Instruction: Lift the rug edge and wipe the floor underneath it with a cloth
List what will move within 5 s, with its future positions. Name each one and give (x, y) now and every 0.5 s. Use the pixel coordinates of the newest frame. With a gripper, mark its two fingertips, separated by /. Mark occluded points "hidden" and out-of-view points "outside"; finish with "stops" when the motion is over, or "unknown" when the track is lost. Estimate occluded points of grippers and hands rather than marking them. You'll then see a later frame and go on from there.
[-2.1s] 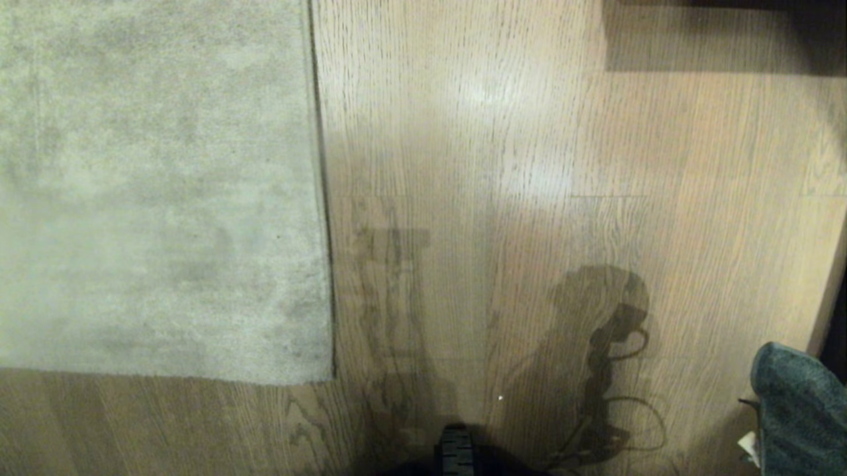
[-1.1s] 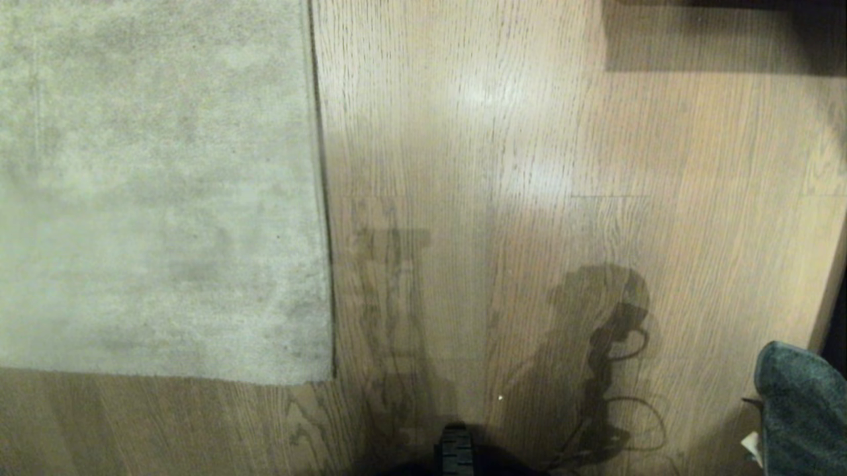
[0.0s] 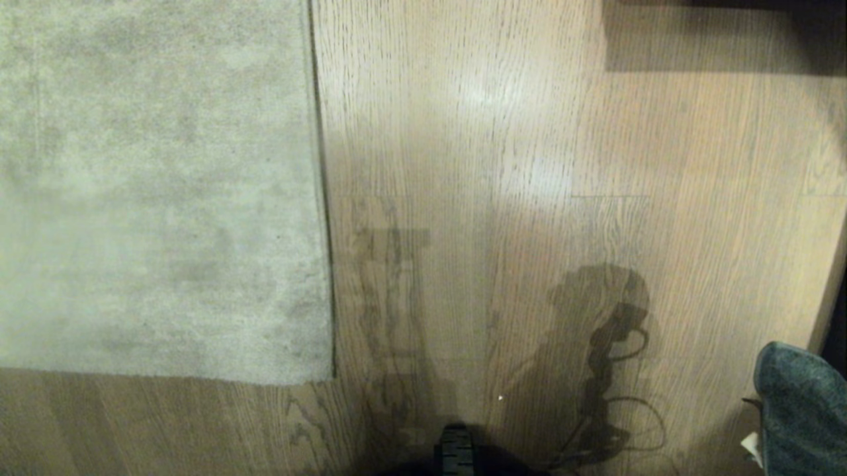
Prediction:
robot's left gripper: outside outside outside outside outside outside outside (59, 469)/(61, 469) (103, 461)/(106, 461) (146, 433)/(148, 434) (201, 413)/(203, 413)

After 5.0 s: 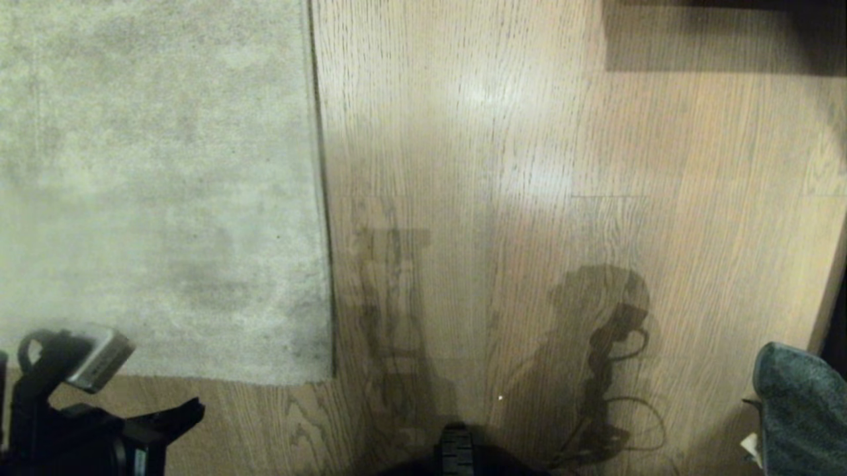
robot's left gripper: (201, 413)/(203, 413) (248, 354)/(249, 354) (295, 318)/(297, 318) (312, 318)/(314, 319) (302, 310)/(334, 320) (295, 299)/(345, 314) (295, 292)/(348, 310) (281, 286)/(334, 308) (274, 273)/(329, 295) (254, 273)/(309, 298) (221, 267)/(280, 295)

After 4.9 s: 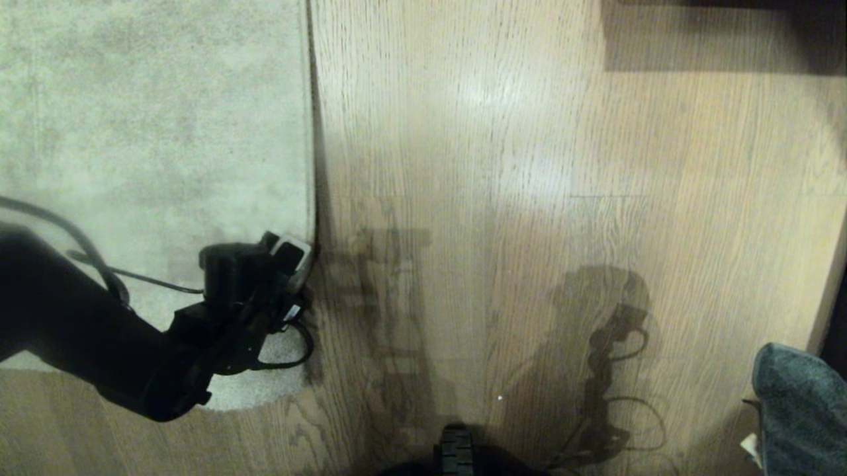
light grey rug: (157, 196) (152, 196) (146, 196) (144, 196) (144, 191) (145, 187) (146, 188) (144, 188) (134, 180) stops
robot's left gripper: (231, 271)/(288, 298) (193, 255)/(256, 285) (173, 280)/(238, 310) (171, 296)/(236, 327) (182, 268)/(246, 302) (195, 240)/(261, 276) (187, 212)/(257, 248) (181, 202)/(252, 238) (154, 229)/(225, 273) (143, 252)/(214, 299) (146, 294)/(214, 341)

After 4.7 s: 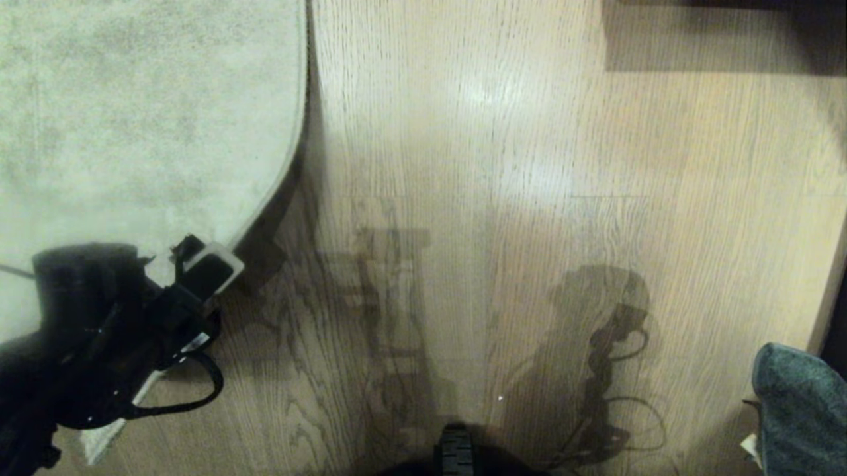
robot's left gripper: (145, 270)/(213, 318) (146, 310)/(212, 358) (140, 327)/(206, 375) (146, 339)/(186, 367) (154, 353)/(160, 357) (151, 346)/(157, 349) (142, 324)/(148, 327) (119, 315)/(127, 318) (115, 315)/(123, 318) (112, 314)/(119, 317) (104, 315)/(112, 318)

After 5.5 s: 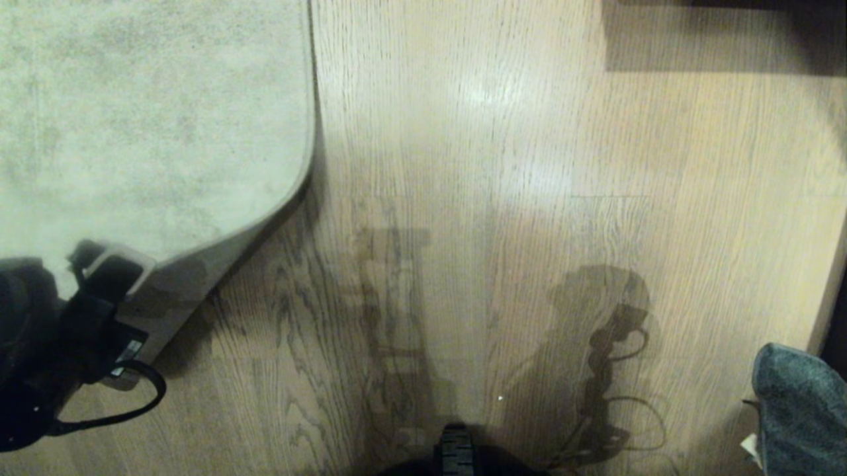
robot's left gripper: (98, 312)/(106, 315) (99, 308)/(107, 311) (90, 271)/(98, 274) (81, 273)/(90, 276) (78, 278)/(87, 280) (76, 279)/(85, 281) (75, 282)/(84, 285) stops

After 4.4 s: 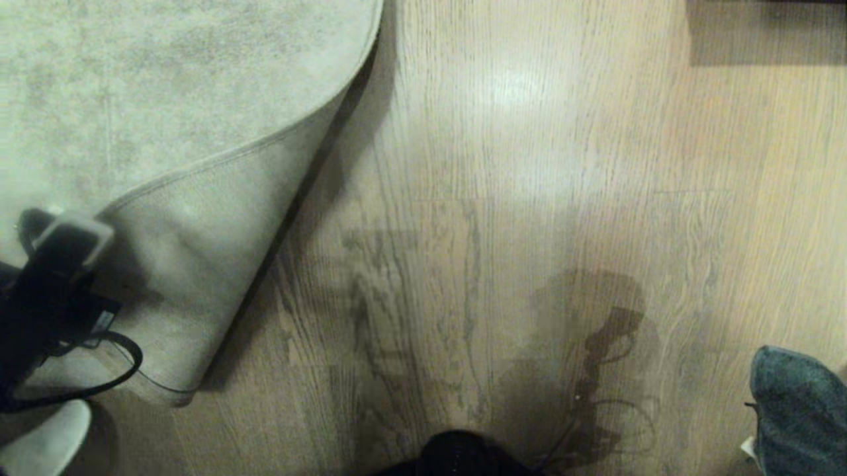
dark teal cloth: (801, 415) (801, 415) (801, 415) (801, 415) (801, 415) (807, 408) (806, 377) (751, 330) (595, 284) (426, 238) (377, 208)
robot's right gripper: outside outside outside outside outside outside outside (802, 339)/(804, 338) (613, 300)/(614, 298) (416, 260)/(418, 258) (341, 221)/(343, 221)

